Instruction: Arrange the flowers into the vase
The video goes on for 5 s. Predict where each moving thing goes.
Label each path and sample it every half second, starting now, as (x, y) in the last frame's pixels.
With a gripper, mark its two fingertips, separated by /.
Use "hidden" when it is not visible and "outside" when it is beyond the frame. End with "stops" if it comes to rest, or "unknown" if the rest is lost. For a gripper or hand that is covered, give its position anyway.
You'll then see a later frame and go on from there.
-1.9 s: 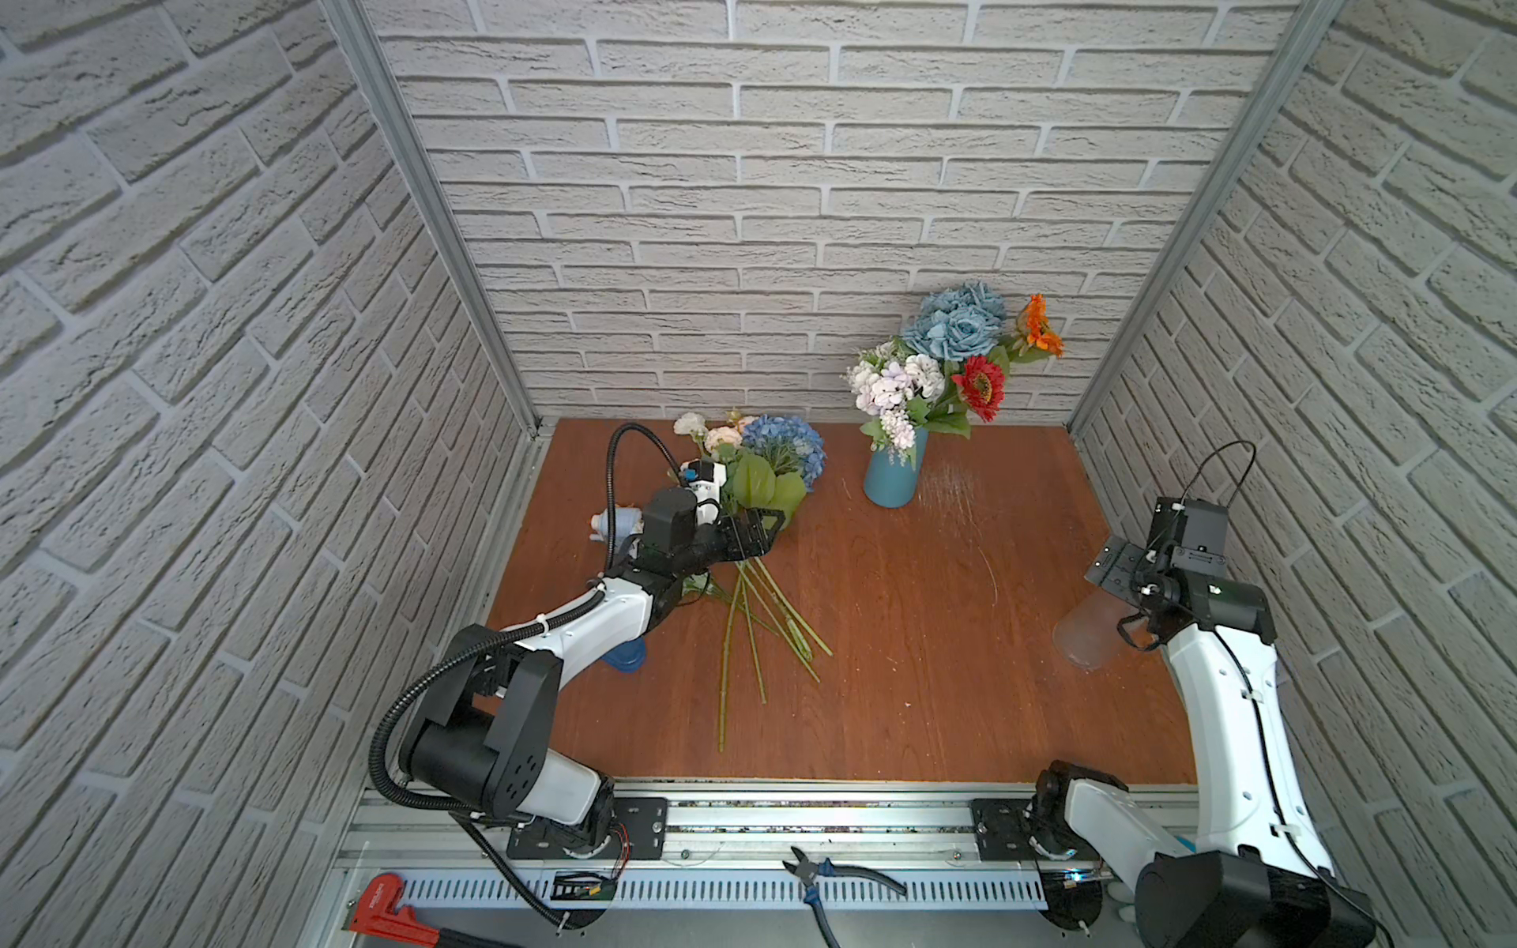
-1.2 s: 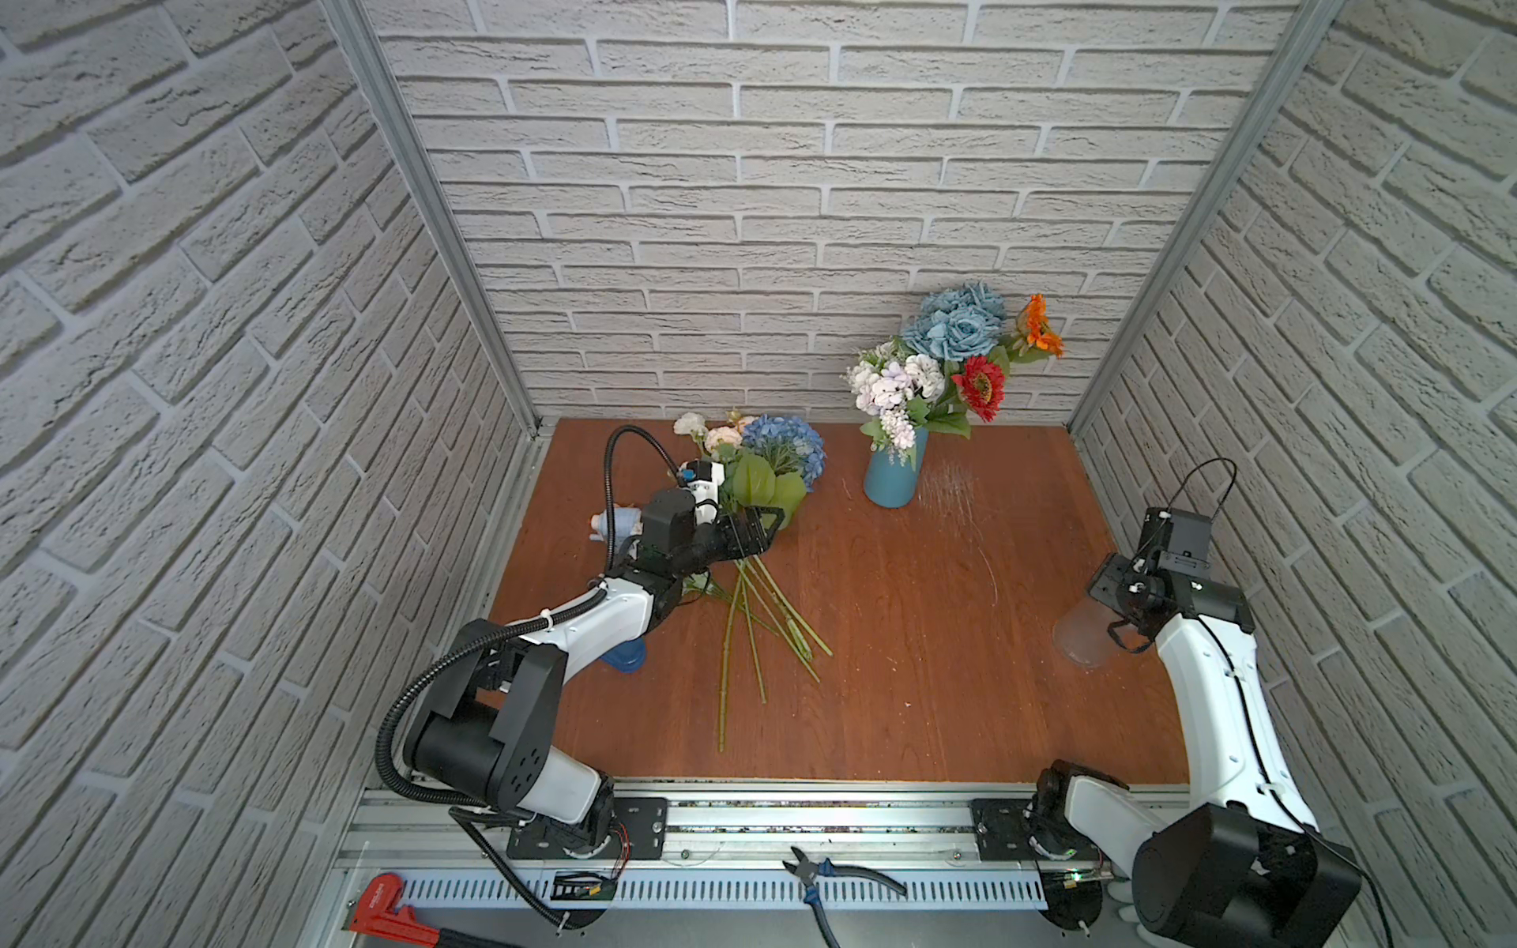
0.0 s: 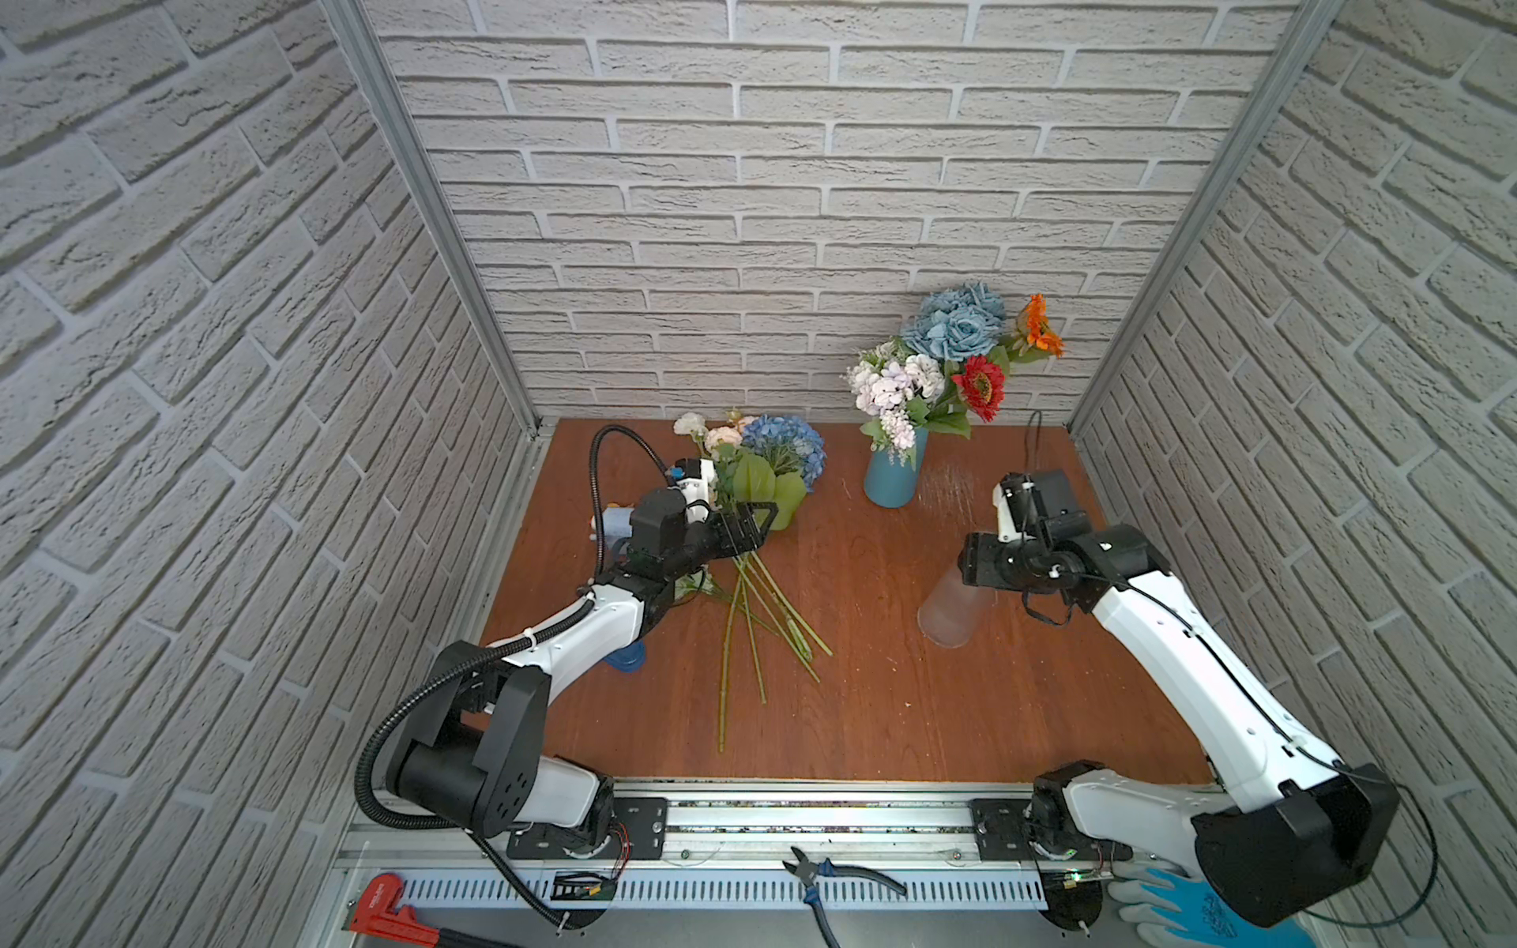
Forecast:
clear glass vase: (955, 604) (884, 574) (872, 569) stops
peach rose stem: (735, 543) (735, 543) (735, 543) (735, 543) (735, 543) (735, 543) (735, 543) (735, 539) (749, 514) (752, 491) (744, 476)
robot's left gripper: (735, 511)/(772, 505) (674, 526)/(714, 513) (644, 534)/(686, 516) (625, 541)/(667, 518) (610, 553)/(646, 525) (617, 552)/(654, 527) (623, 554)/(661, 530) (623, 554)/(661, 530) (623, 554)/(661, 530) (650, 542)/(688, 524) (728, 489)/(757, 483)
robot's right gripper: (961, 558)/(1004, 565) (874, 543)/(914, 536) (855, 542)/(894, 532) (858, 505)/(913, 489) (744, 562)/(766, 545) (729, 580)/(744, 567) (738, 575)/(746, 568) (745, 569)/(747, 568) (763, 555)/(765, 554) (767, 528)/(768, 527) (757, 521)/(758, 520)

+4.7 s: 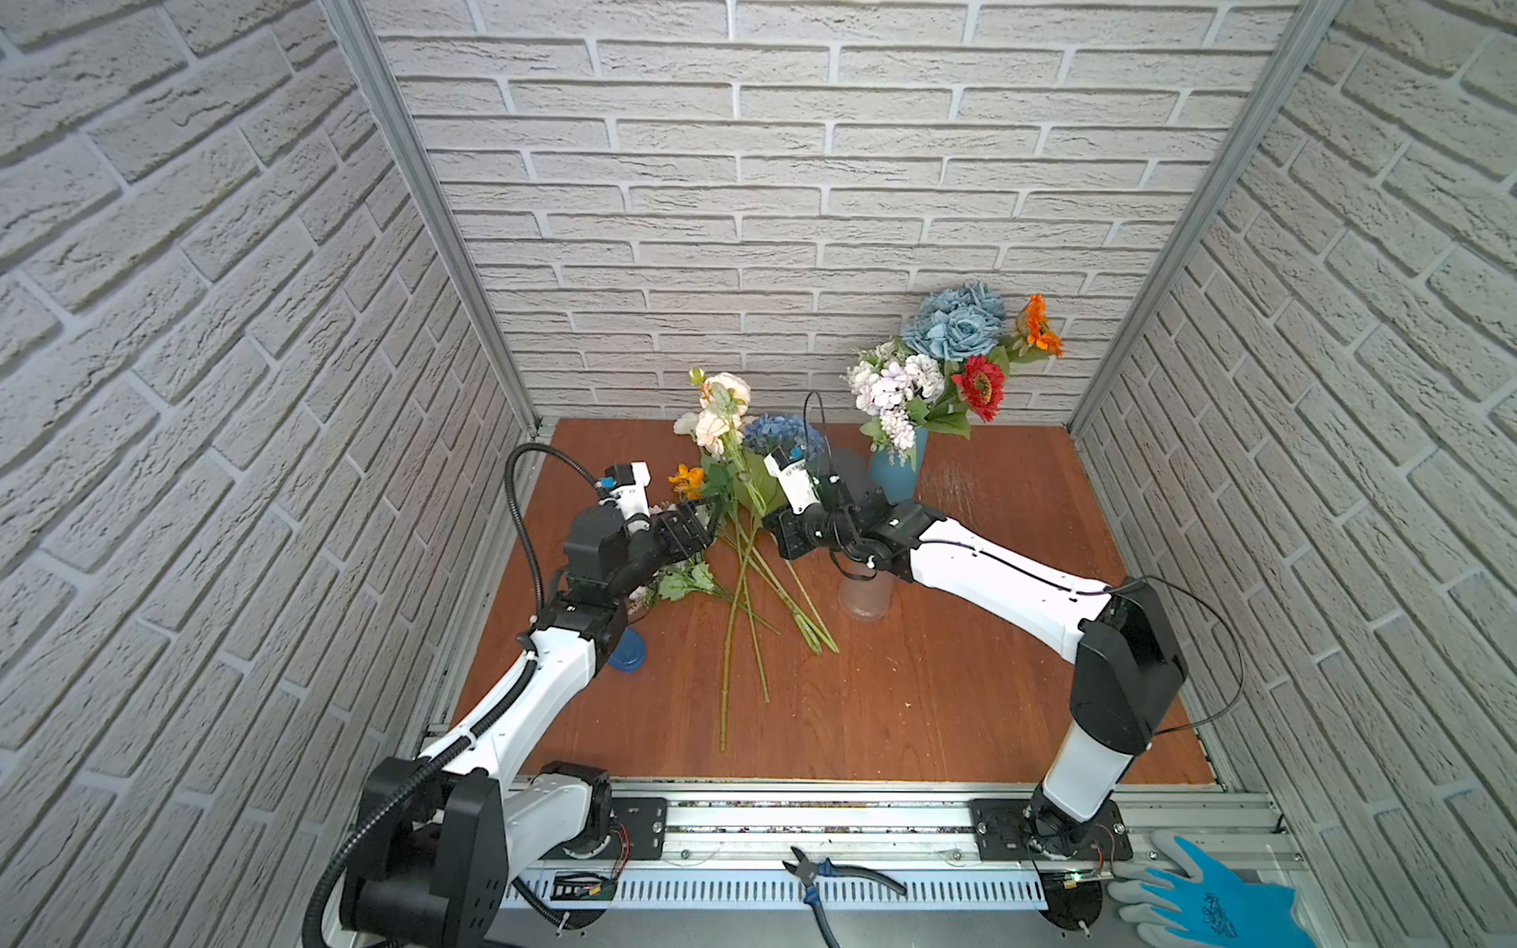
peach rose stem: (749, 483) (741, 473) (740, 465) (750, 432) (804, 358) (863, 346) (878, 395) (894, 443) stops
robot's left gripper: (684, 508)/(719, 497) (744, 484)/(767, 482) (756, 483)/(761, 482) (763, 453)/(765, 453) (832, 393)/(833, 394) (872, 389)/(874, 391) (887, 459)/(889, 461) (856, 466)/(901, 494) (769, 471)/(823, 494) (727, 528)/(763, 533) (754, 514)/(773, 517)
robot's right gripper: (761, 521)/(763, 520) (757, 527)/(758, 527) (758, 523)/(759, 522) (778, 527)/(824, 499) (920, 501)/(984, 500) (941, 513)/(1007, 516) (940, 516)/(1006, 519) (939, 516)/(1003, 519) (928, 511)/(991, 514) stops

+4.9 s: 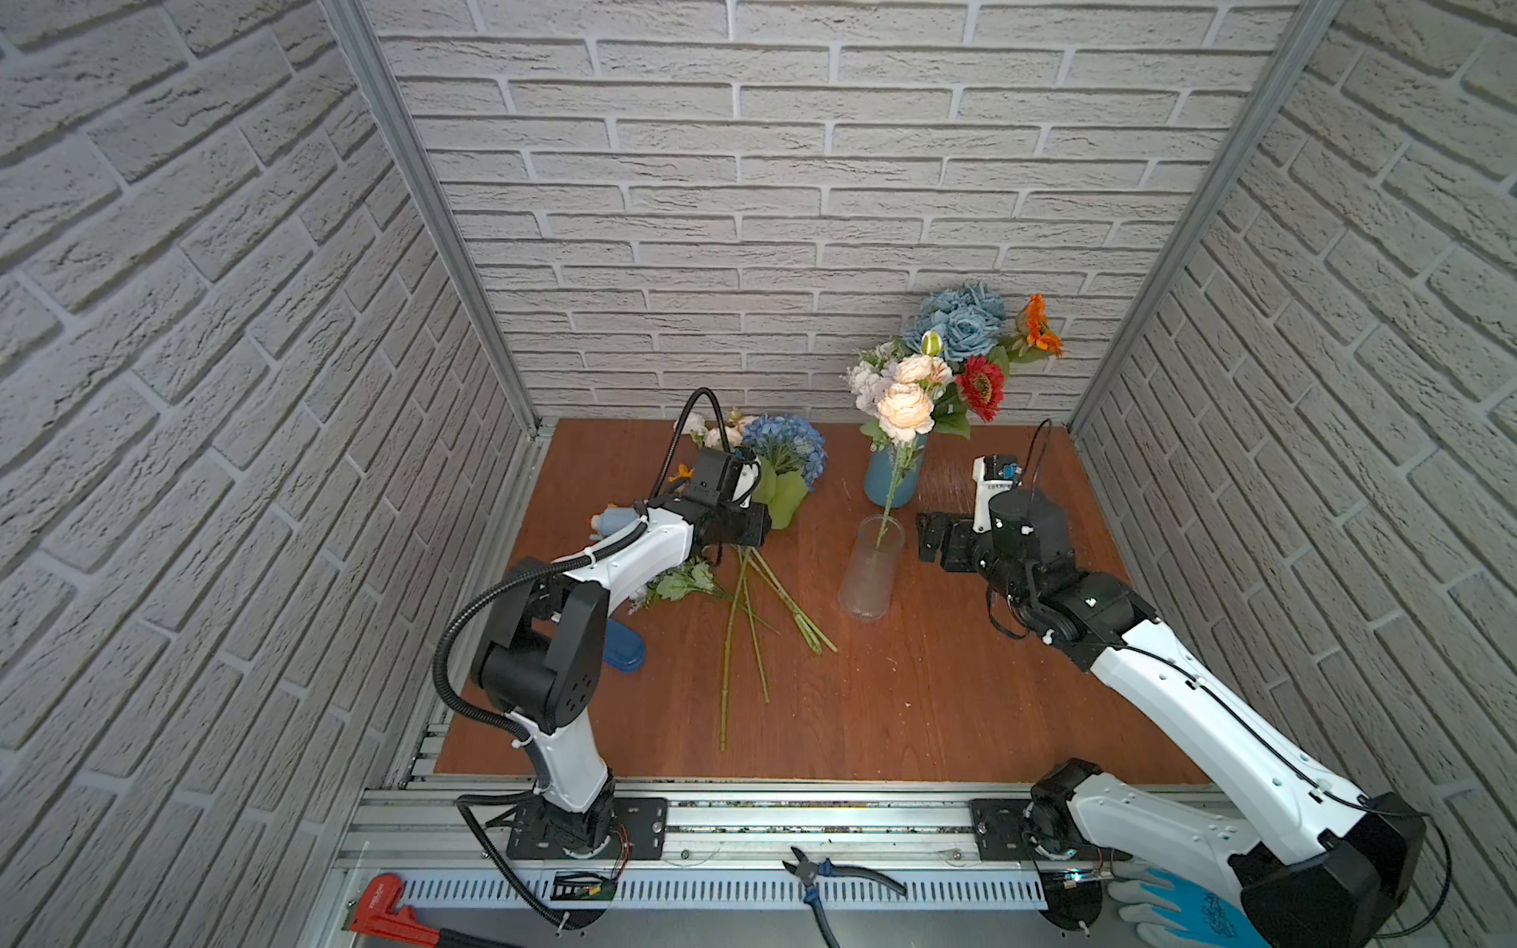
blue hydrangea stem: (761, 526) (761, 526) (761, 526) (763, 526) (769, 527) (774, 523) (765, 474) (746, 377) (708, 264) (738, 221) (850, 292)
robot's left gripper: (750, 517)/(769, 520) (753, 528)/(771, 533) (752, 536)/(766, 540) (752, 539)/(765, 543) (750, 549)/(759, 552) (757, 548)/(760, 549) (749, 504)/(752, 504) (750, 443)/(753, 444) (759, 371)/(762, 372) (786, 325)/(789, 326) (863, 395)/(866, 397)

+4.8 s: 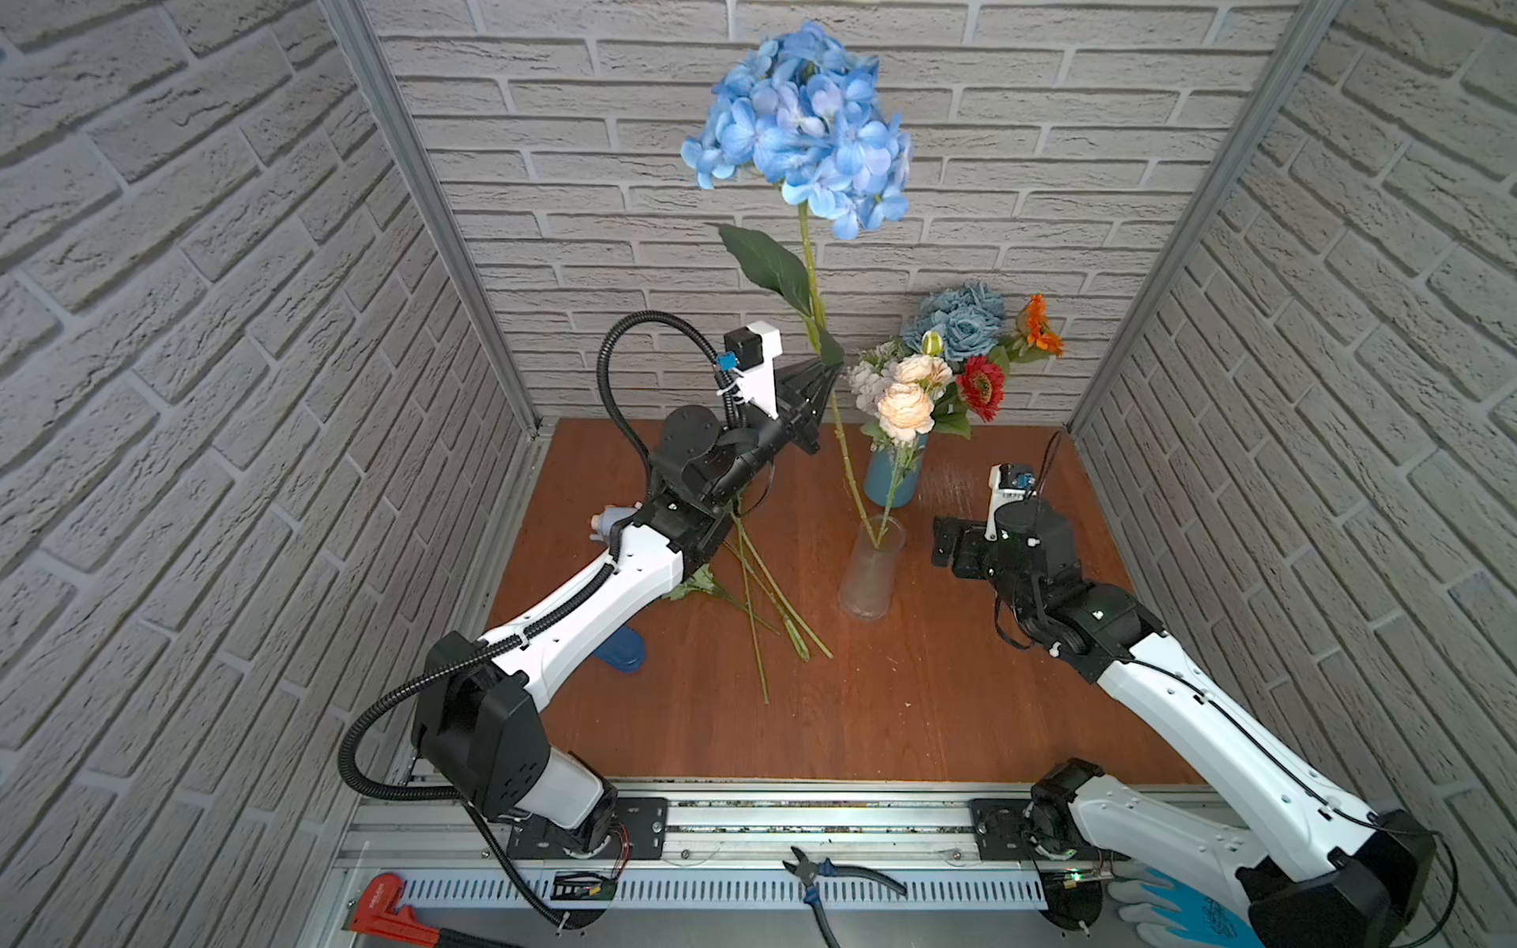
blue hydrangea stem: (811, 239) (910, 370) stops
pale pink rose stem: (740, 517) (740, 517) (740, 517) (740, 517) (740, 517) (740, 517) (740, 517) (740, 517) (740, 517) (742, 509) (753, 421)
robot's left gripper: (835, 358)/(837, 359) (881, 454)/(884, 456) (870, 462)/(913, 495) (820, 459)/(874, 491) (664, 493)/(718, 488) (632, 548)/(681, 531) stops
robot's right gripper: (937, 517)/(1001, 523) (939, 518)/(1003, 525) (940, 520)/(1004, 526) (912, 539)/(965, 532) (796, 569)/(827, 548) (723, 557)/(744, 552) (733, 540)/(745, 540) (735, 535)/(743, 534) (733, 537)/(735, 537) (741, 531)/(742, 531) (756, 478)/(757, 477)

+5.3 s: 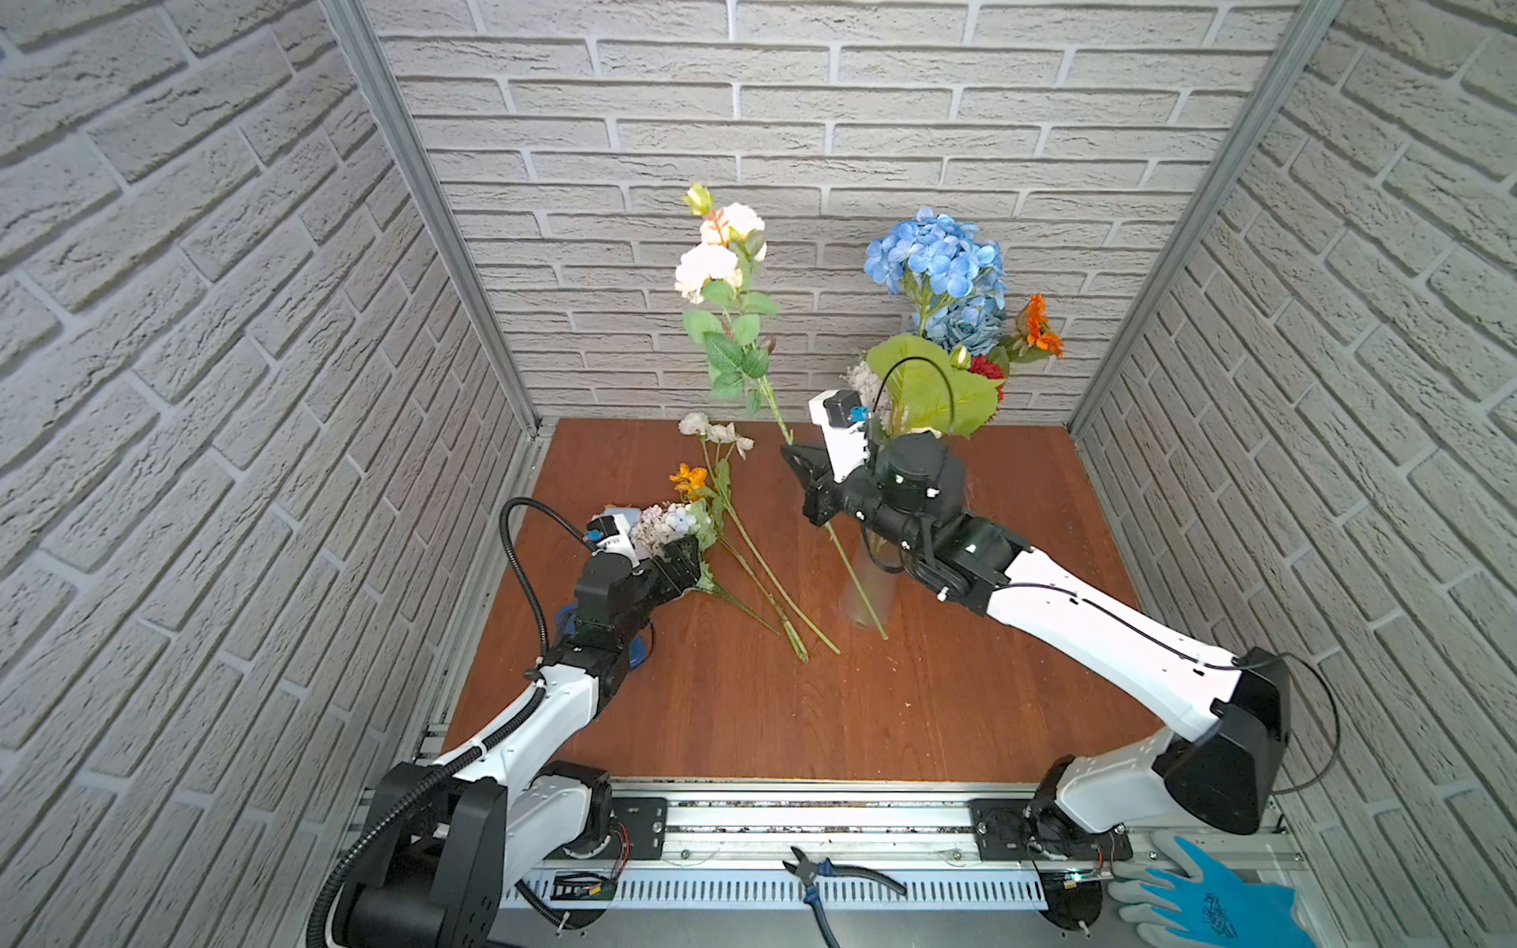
pale pink rose stem: (761, 365) (793, 280) (809, 317) (838, 374) (855, 404) (839, 404) stops
robot's left gripper: (651, 553)/(693, 535) (683, 537)/(724, 522) (683, 537)/(724, 522) (687, 535)/(729, 520) (682, 530)/(727, 515) (625, 521)/(673, 500) (624, 527)/(670, 505) (622, 537)/(670, 518) stops
robot's right gripper: (779, 446)/(781, 445) (827, 384)/(830, 382) (821, 398)/(824, 396) (847, 475)/(849, 474) (856, 501)/(871, 494) (842, 519)/(876, 498) (773, 549)/(794, 527) (721, 543)/(743, 529) (737, 531)/(757, 522) (737, 532)/(752, 525) (751, 529)/(753, 528)

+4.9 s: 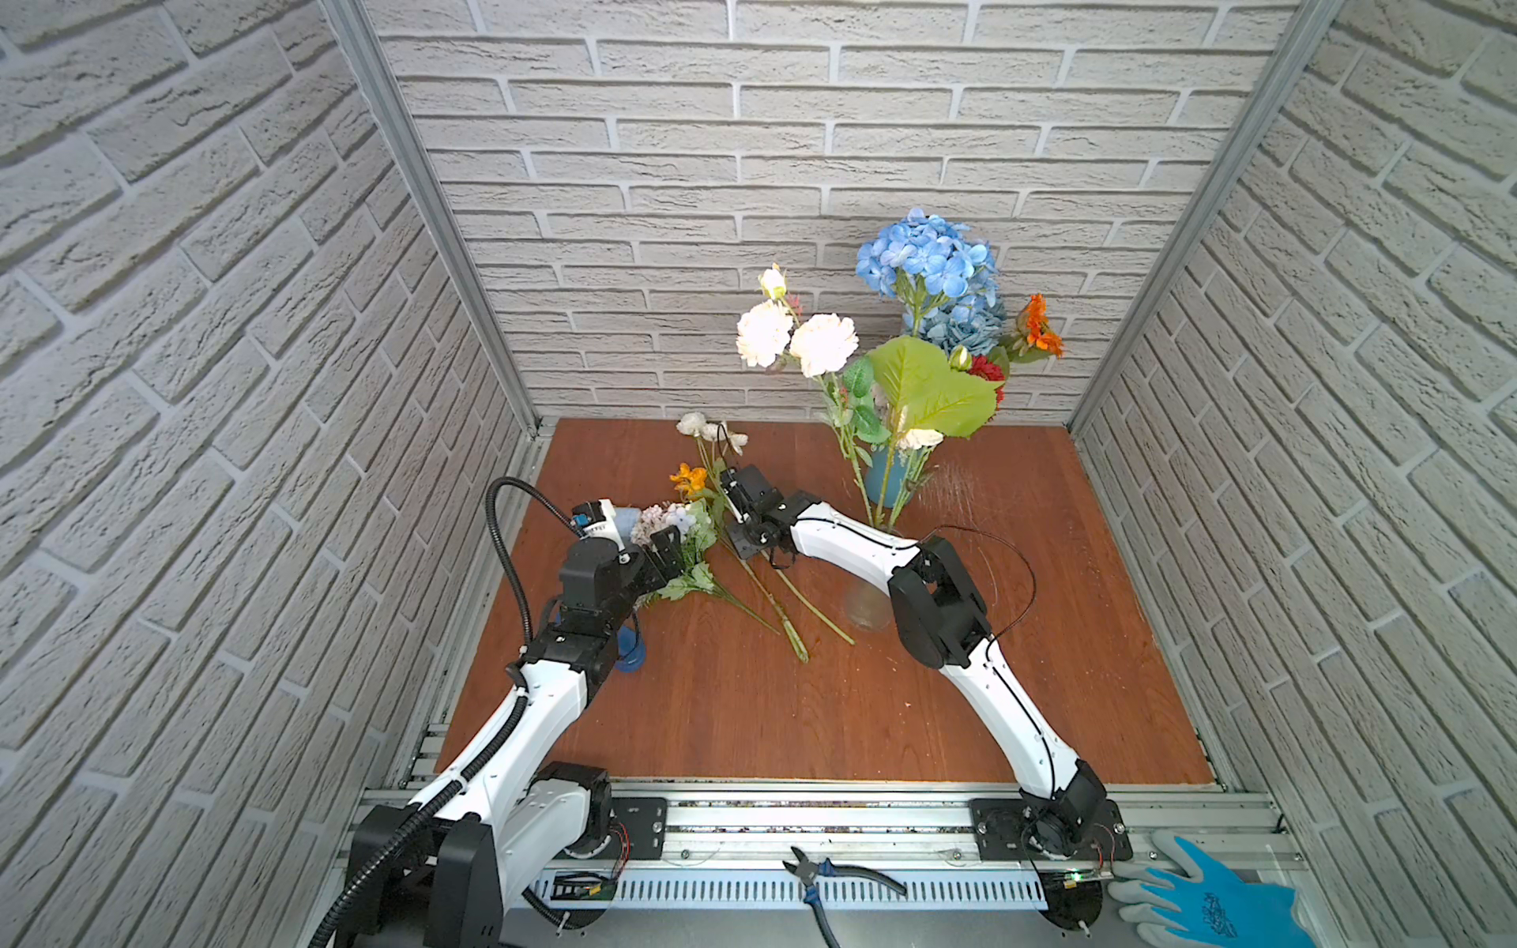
blue hydrangea stem: (920, 372) (920, 372) (920, 372) (920, 372) (920, 372) (922, 373) (941, 380) (955, 385) stops
white poppy stem: (742, 512) (747, 453) (721, 358) (737, 308) (790, 299) (831, 338) (852, 387) (858, 404) stops
robot's left gripper: (625, 542)/(673, 525) (632, 535)/(679, 519) (641, 535)/(685, 518) (649, 535)/(692, 518) (662, 531)/(705, 516) (664, 525)/(708, 511) (667, 526)/(712, 512) (674, 519)/(719, 506) (664, 514)/(711, 500) (626, 523)/(672, 503) (616, 535)/(662, 514)
robot's right gripper: (746, 528)/(748, 527) (752, 480)/(754, 479) (741, 434)/(743, 432) (761, 437)/(763, 435) (807, 411)/(809, 409) (838, 431)/(840, 430) (847, 476)/(850, 475) (846, 506)/(868, 492) (809, 532)/(833, 510) (733, 572)/(753, 554) (734, 586)/(752, 570)

